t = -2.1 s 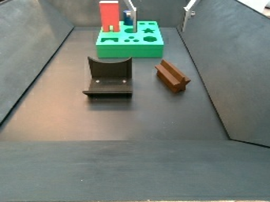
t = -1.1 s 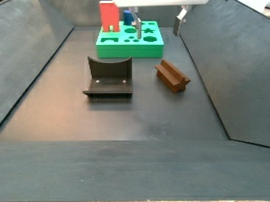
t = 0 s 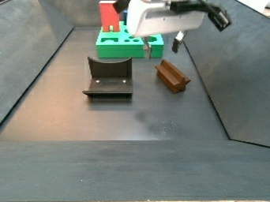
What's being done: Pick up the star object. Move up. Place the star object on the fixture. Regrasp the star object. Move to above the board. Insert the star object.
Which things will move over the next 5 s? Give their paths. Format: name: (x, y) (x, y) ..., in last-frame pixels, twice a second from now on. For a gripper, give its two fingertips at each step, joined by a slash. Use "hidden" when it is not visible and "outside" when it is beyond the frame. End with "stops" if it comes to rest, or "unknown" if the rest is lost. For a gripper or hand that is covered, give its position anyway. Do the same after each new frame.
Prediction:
brown star-shaped peg: (173, 76) (173, 76) (173, 76) (173, 77) (174, 77) (175, 70) (178, 57) (181, 41) (186, 16) (164, 8) (147, 12)
gripper: (149, 58)/(172, 53) (150, 69)/(172, 62) (152, 78)/(173, 71) (158, 76)/(167, 73) (159, 75)/(168, 71) (159, 72)/(169, 69) (161, 58)/(171, 55) (163, 42)/(174, 40) (166, 20)/(178, 19) (149, 10)/(163, 11) (132, 5)/(147, 7)

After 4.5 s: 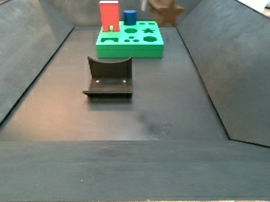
brown star-shaped peg: (164, 8) (147, 12) (130, 17) (114, 22) (107, 26) (108, 35) (109, 55) (108, 70) stops
gripper: (149, 10)/(163, 11) (132, 5)/(147, 7) (118, 5)/(134, 7) (105, 20)/(121, 21) (100, 19)/(116, 19) (101, 22)/(117, 22) (102, 48)/(116, 47) (101, 62)/(114, 62) (95, 62)/(120, 62) (89, 47)/(121, 48) (84, 24)/(120, 24)

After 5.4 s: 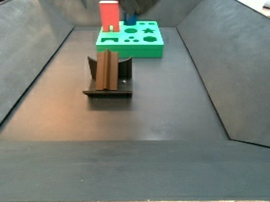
brown star-shaped peg: (107, 70) (107, 70) (107, 70) (107, 70) (107, 70) (107, 70) (107, 70) (107, 70) (107, 70) (108, 67) (105, 51)
gripper: (87, 4)/(122, 3) (88, 6)/(123, 4) (88, 9)/(124, 5) (88, 9)/(124, 5) (88, 7)/(126, 5) (88, 5)/(126, 3) (89, 15)/(127, 12) (94, 42)/(128, 39) (96, 62)/(127, 58) (105, 68)/(118, 67) (101, 47)/(115, 47)

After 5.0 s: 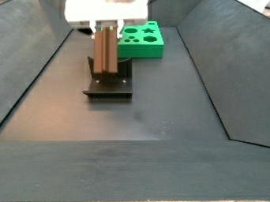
brown star-shaped peg: (105, 51) (103, 22) (104, 3) hidden hidden hidden hidden hidden hidden hidden hidden
gripper: (101, 47)/(115, 47) (99, 22)/(115, 21) outside outside outside outside outside outside outside outside outside

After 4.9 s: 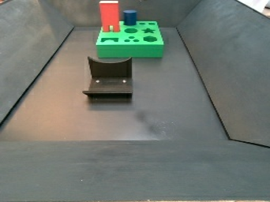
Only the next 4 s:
brown star-shaped peg: hidden (151, 0) (151, 2) (151, 6) (152, 10) (150, 12) (149, 15) stops
gripper: outside outside outside outside (149, 3)/(158, 5) (147, 6)/(156, 8) (145, 9)/(154, 11) stops

